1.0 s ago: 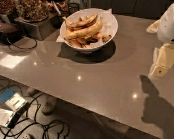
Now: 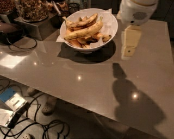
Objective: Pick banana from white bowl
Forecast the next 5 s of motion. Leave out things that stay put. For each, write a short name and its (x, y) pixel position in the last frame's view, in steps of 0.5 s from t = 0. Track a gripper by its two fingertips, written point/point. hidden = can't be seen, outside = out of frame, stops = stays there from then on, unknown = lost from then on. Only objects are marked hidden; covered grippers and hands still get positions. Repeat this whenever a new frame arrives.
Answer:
robot gripper with yellow fingers: (125, 59)/(118, 17) (122, 56)/(114, 15) (115, 50)/(108, 11) (104, 44)/(97, 8) (97, 42)/(90, 9) (93, 41)/(88, 10) (92, 40)/(87, 11) (89, 40)/(85, 13) (88, 41)/(84, 16) (89, 42)/(85, 18) (89, 43)/(86, 23)

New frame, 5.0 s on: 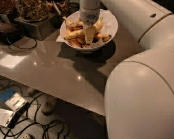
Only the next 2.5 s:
yellow spotted banana: (86, 31) (85, 32) (88, 30) (91, 28) (93, 26) (97, 29)
robot gripper with yellow fingers: (89, 43)/(86, 23) (88, 41)/(86, 28) (90, 38)/(89, 28) (93, 37)/(92, 26) (95, 36)/(95, 24) (100, 39)/(99, 26)

